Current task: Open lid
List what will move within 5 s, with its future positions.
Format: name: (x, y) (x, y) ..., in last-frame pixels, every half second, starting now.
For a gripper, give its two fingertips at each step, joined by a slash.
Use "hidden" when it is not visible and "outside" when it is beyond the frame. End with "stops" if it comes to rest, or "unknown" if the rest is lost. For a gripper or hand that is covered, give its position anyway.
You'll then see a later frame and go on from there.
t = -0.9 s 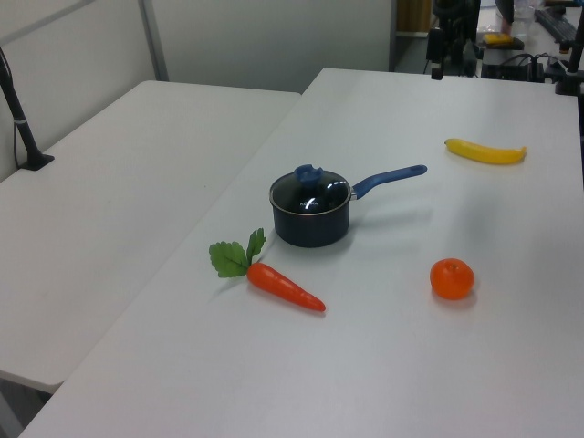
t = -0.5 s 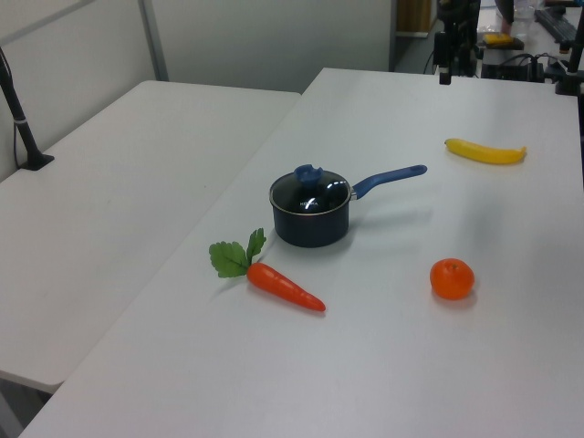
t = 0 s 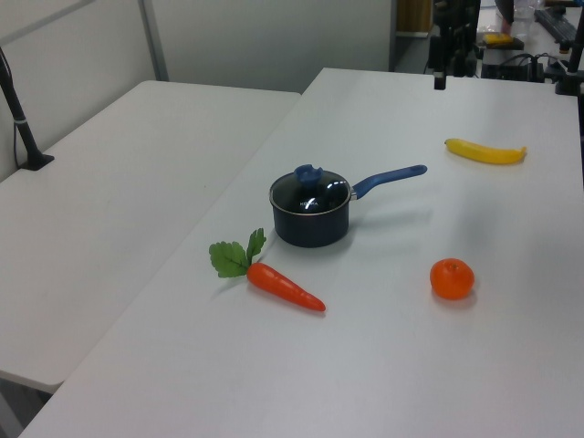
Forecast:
glass lid with blue knob: (309, 191) (309, 191) (309, 191) (309, 191) (309, 191) (309, 192) (305, 183) (315, 150) (345, 113) (374, 113) (378, 137)
gripper: (456, 78)/(438, 90) (390, 104)/(372, 114) (338, 124)/(319, 134) (317, 148)/(299, 161) (314, 162)/(298, 178) (311, 174)/(299, 186) (309, 171)/(297, 182) (316, 133)/(304, 143) (350, 95)/(335, 101) (383, 93)/(368, 99) (379, 135)/(365, 143)

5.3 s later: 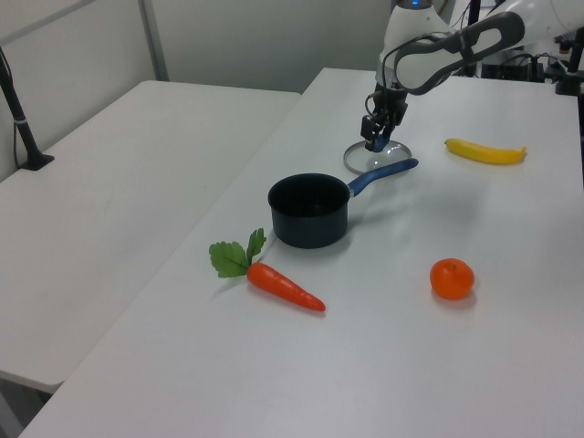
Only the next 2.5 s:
gripper: (383, 143)/(368, 150) (388, 147)/(373, 156) (401, 129)/(379, 141) (433, 89)/(416, 101) (470, 76)/(460, 90) (474, 73)/(465, 86)

